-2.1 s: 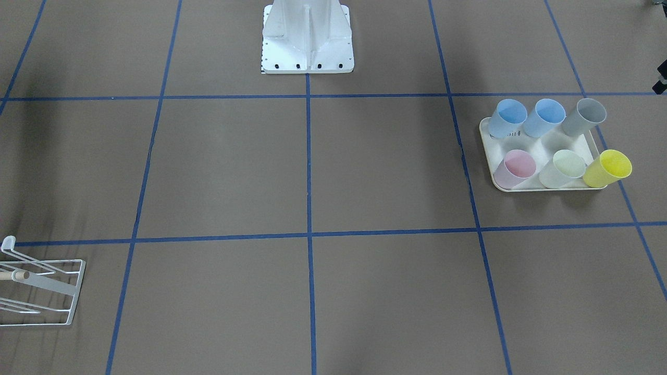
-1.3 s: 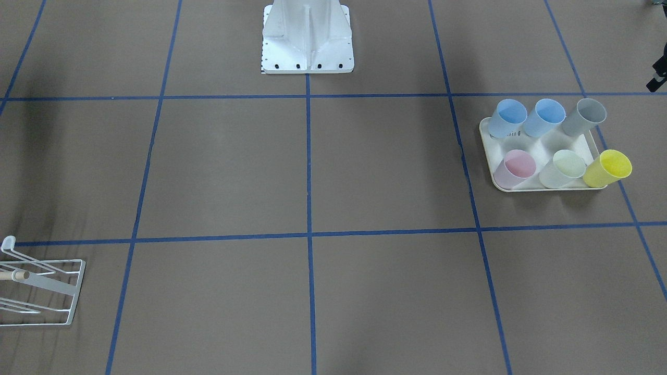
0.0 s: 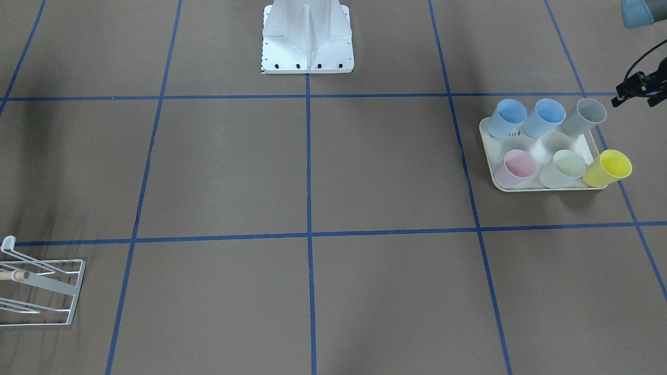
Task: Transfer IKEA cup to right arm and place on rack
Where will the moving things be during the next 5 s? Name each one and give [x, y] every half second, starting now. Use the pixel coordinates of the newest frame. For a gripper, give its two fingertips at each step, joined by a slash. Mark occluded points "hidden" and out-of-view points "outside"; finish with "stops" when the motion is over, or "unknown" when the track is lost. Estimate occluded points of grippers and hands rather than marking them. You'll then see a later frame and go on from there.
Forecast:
grey cup: [584, 117] [584, 117] [589, 116] [595, 116] [609, 116] [626, 116] [577, 116] [473, 119] [386, 122] [364, 125] [342, 127]
robot's left gripper: [644, 108]/[610, 108] [631, 116]/[598, 113] [616, 117]/[595, 115] [600, 114]/[599, 114] [638, 115]/[637, 115] [648, 113]/[647, 113] [616, 109]/[615, 109] [497, 117]/[497, 117] [391, 114]/[390, 114] [354, 125]/[353, 125] [343, 130]/[343, 130]
robot's right gripper: outside outside outside outside outside [20, 165]/outside [67, 171]/[28, 177] [128, 171]/[91, 175] [173, 161]/[137, 165] [191, 151]/[161, 156] [200, 145]/[178, 150]

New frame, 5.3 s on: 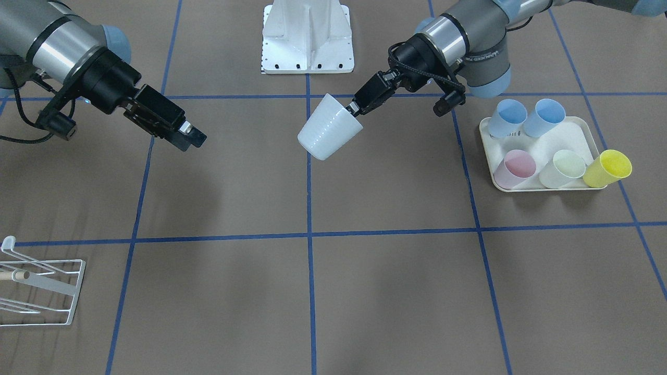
grey cup: [329, 128] [313, 112] [299, 97] [289, 86] [279, 74] [266, 74] [235, 96] [173, 136] [45, 213] hidden hidden
robot's left gripper: [336, 125]/[336, 125] [308, 102]/[308, 102] [306, 95]/[306, 95] [292, 84]/[292, 83] [284, 73]/[284, 73] [280, 69]/[280, 69] [288, 78]/[289, 68] [334, 121]/[334, 105] [364, 155]/[354, 141] [374, 172]/[356, 159] [379, 174]/[361, 162]
robot's right gripper: [206, 144]/[190, 148] [236, 116]/[231, 125] [252, 85]/[253, 101] [264, 78]/[265, 95] [266, 79]/[268, 95] [272, 80]/[274, 93] [263, 84]/[266, 97] [168, 160]/[170, 172] [35, 240]/[19, 246] outside outside

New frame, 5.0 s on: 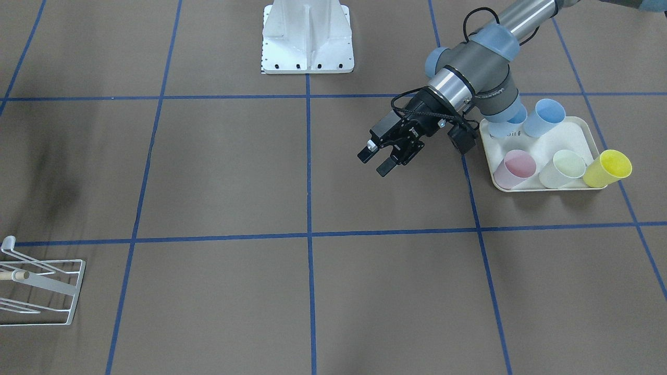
yellow cup: [608, 169] [608, 169] [608, 169] [608, 169] [608, 169] [608, 169] [608, 169] [608, 169] [621, 166] [634, 163] [591, 155]
robot's left gripper: [379, 174]/[361, 162] [382, 174]/[365, 162] [395, 180]/[378, 169] [493, 203]/[469, 194] [602, 195]/[570, 187] [657, 170]/[618, 166] [656, 163]/[622, 160] [648, 169]/[621, 167] [622, 166]/[620, 166] [639, 160]/[638, 160] [658, 162]/[657, 162]
robot's right gripper: outside outside [2, 246]/outside [11, 241]/outside [23, 235]/outside [47, 228]/[6, 237] [56, 225]/[15, 235] [62, 218]/[21, 229] [99, 190]/[65, 203] [172, 163]/[149, 176] [232, 135]/[215, 147]

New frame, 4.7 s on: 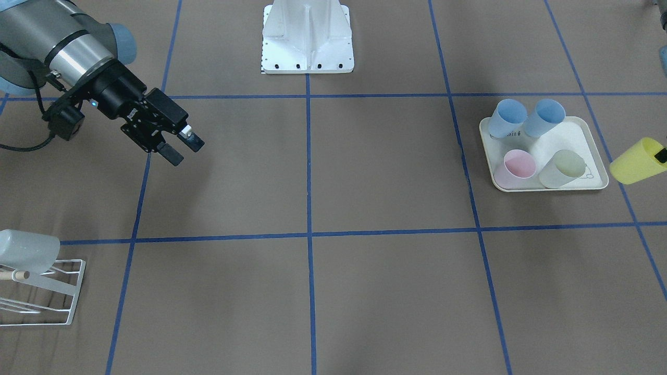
yellow cup: [640, 161] [550, 149] [461, 137] [396, 117] [358, 88] [327, 65] [322, 61] [322, 64] [284, 105] [227, 154] [172, 189]
robot's left gripper: [657, 161]/[656, 161] [625, 159]/[624, 159] [483, 148]/[482, 148] [383, 112]/[383, 111] [345, 81]/[345, 80] [337, 75]/[337, 74] [330, 73]/[330, 70] [364, 90]/[366, 73] [494, 140]/[490, 123] [615, 178]/[590, 165] [664, 183]/[626, 180]
robot's right gripper: [201, 151]/[181, 164] [258, 120]/[243, 132] [301, 79]/[296, 94] [308, 75]/[309, 90] [310, 73]/[315, 85] [313, 76]/[319, 86] [320, 78]/[324, 86] [312, 82]/[317, 90] [269, 124]/[268, 136] [230, 178]/[216, 188] [175, 193]/[150, 199]

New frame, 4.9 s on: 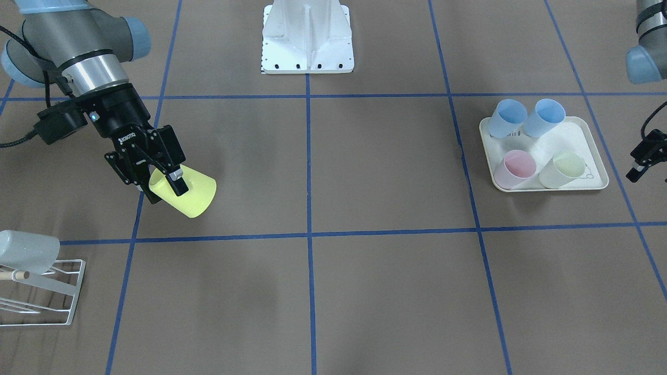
yellow cup: [184, 191] [140, 186] [95, 182] [51, 187] [7, 195] hidden hidden hidden [0, 266] stops
off-white cup: [563, 169] [563, 169] [563, 169] [561, 168] [558, 168] [569, 170] [582, 172] [595, 174] [585, 176] [524, 174] [422, 153]
robot's left gripper: [662, 186]/[625, 180] [645, 174]/[609, 173] [606, 166]/[578, 164] [583, 164]/[565, 163] [570, 165]/[570, 165] [598, 175]/[597, 175] [613, 173]/[612, 173] [611, 171]/[610, 171] [601, 172]/[600, 172] [526, 167]/[525, 167] [400, 151]/[399, 151]
robot's right gripper: [190, 195]/[168, 202] [134, 185]/[103, 190] [98, 187]/[66, 189] [64, 192]/[31, 191] [5, 200]/outside outside outside outside outside outside [38, 223]/[5, 219]

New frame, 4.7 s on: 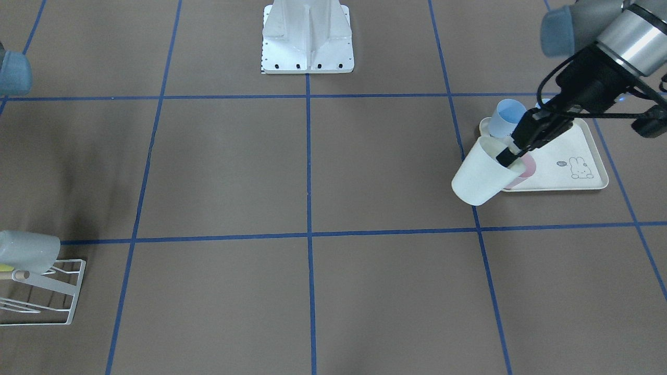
off-white cup: [487, 172] [369, 138] [288, 111] [281, 96] [273, 81] [266, 73] [259, 67] [258, 61] [214, 88] [158, 124] [102, 160]
robot's left gripper: [472, 162]/[471, 162] [347, 138]/[346, 138] [295, 108]/[294, 108] [284, 91]/[284, 90] [281, 82]/[281, 81] [277, 78]/[277, 78] [269, 73]/[269, 72] [262, 66]/[261, 65] [281, 77]/[276, 64] [415, 142]/[402, 129] [563, 150]/[536, 145]
robot's right gripper: outside [79, 207]/[55, 205] [154, 160]/[151, 164] [185, 125]/[197, 132] [211, 101]/[225, 109] [231, 84]/[243, 95] [245, 77]/[258, 89] [250, 77]/[262, 87] [247, 78]/[257, 87] [186, 115]/[196, 126] [113, 174]/[108, 183]

